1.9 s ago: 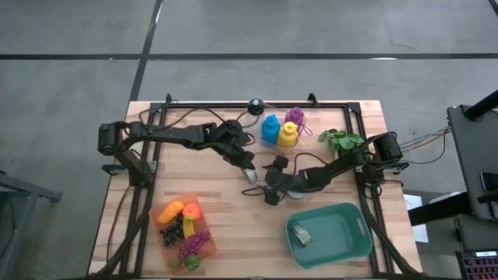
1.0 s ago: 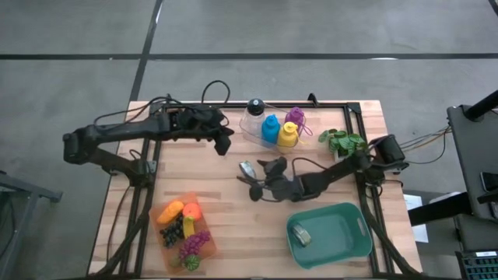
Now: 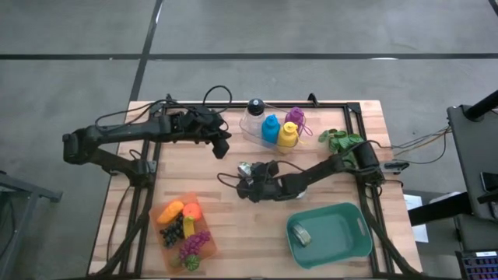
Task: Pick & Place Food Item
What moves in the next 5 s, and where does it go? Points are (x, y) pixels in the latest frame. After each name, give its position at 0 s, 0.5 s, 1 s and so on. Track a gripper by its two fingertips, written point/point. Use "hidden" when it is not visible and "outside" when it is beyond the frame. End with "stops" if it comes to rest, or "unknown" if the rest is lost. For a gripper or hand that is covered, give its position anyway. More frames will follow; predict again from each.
silver can with green label: (247, 171) (247, 171) (247, 171) (247, 171) (250, 166) (254, 161) hidden (341, 204) (338, 210) (332, 221) (327, 232)
robot's left gripper: (230, 136)/(230, 136) (230, 135)/(230, 135) (230, 135)/(230, 135) (230, 135)/(230, 135) (230, 135)/(230, 135) (230, 135)/(230, 135) (231, 133)/(231, 133) (231, 130)/(231, 130) (230, 127)/(230, 127) stops
robot's right gripper: (237, 174)/(251, 164) (237, 174)/(251, 165) (238, 176)/(252, 167) (241, 175)/(250, 168) (243, 174)/(247, 171) (244, 169)/(248, 165) (273, 161)/(276, 157) (321, 191)/(326, 189) (340, 215)/(345, 213) (321, 230)/(327, 227) (321, 237)/(327, 234)

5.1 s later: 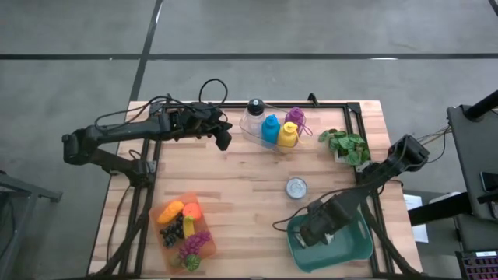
silver can with green label: (326, 234) (326, 233) (323, 231) hidden hidden hidden hidden hidden hidden hidden (311, 227)
robot's right gripper: (321, 237)/(327, 234) (322, 235)/(328, 232) (318, 235)/(324, 231) (314, 229)/(319, 226) (309, 231)/(315, 228) (306, 232)/(320, 226) (305, 232)/(321, 223) (303, 232)/(319, 224) (300, 233)/(316, 224) (313, 223)/(328, 209) (304, 185)/(322, 175)

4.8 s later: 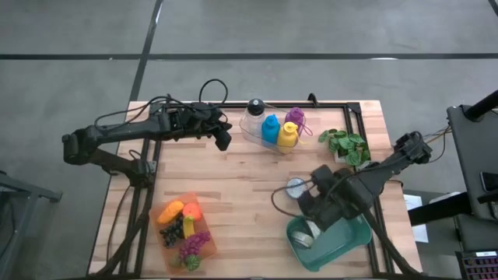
silver can with pink label: (296, 188) (296, 188) (296, 188) (295, 189) (283, 189) (270, 191) (263, 192) stops
robot's left gripper: (231, 126)/(231, 126) (230, 127)/(230, 127) (230, 127)/(230, 127) (230, 127)/(230, 127) (230, 127)/(230, 127) (230, 127)/(230, 127) (230, 128)/(230, 128) (235, 151)/(235, 151) (245, 182)/(245, 182) (254, 184)/(254, 184) (261, 186)/(261, 186)
robot's right gripper: (307, 195)/(324, 183) (304, 173)/(323, 165) (292, 184)/(309, 176) (292, 187)/(309, 182) (278, 189)/(294, 184) (256, 182)/(269, 180) (252, 182)/(264, 178) (267, 182)/(278, 171) (269, 185)/(279, 172) (281, 194)/(285, 177) (282, 199)/(284, 181)

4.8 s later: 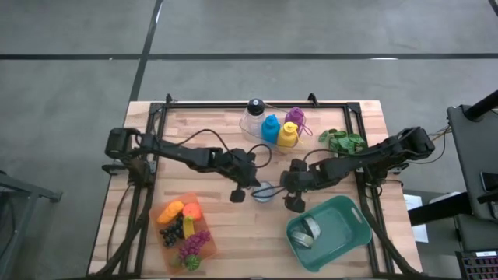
robot's right gripper: (282, 199)/(284, 180) (277, 199)/(279, 181) (276, 202)/(276, 184) (270, 202)/(271, 184) stops

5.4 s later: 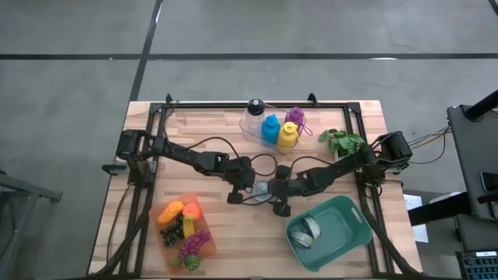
robot's right gripper: (267, 203)/(268, 184) (267, 203)/(268, 184) (267, 203)/(269, 184) (267, 203)/(269, 184) (267, 203)/(269, 184) (267, 203)/(269, 184) (266, 203)/(268, 185) (266, 203)/(267, 185) (263, 203)/(264, 185) (257, 202)/(259, 184) (254, 199)/(256, 180)

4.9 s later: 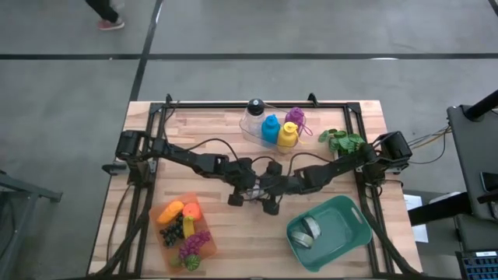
robot's left gripper: (253, 189)/(253, 189) (252, 188)/(252, 188) (249, 186)/(249, 186) (245, 163)/(245, 163) (207, 148)/(207, 148) (204, 158)/(204, 158) (197, 161)/(197, 161) stops
robot's right gripper: (254, 199)/(256, 180) (254, 199)/(256, 180) (259, 196)/(261, 177) (262, 188)/(266, 170) (262, 182)/(268, 169) (255, 181)/(270, 177) (250, 191)/(270, 193) (243, 191)/(263, 194) (249, 191)/(268, 193) (246, 191)/(265, 194) (251, 192)/(259, 194)

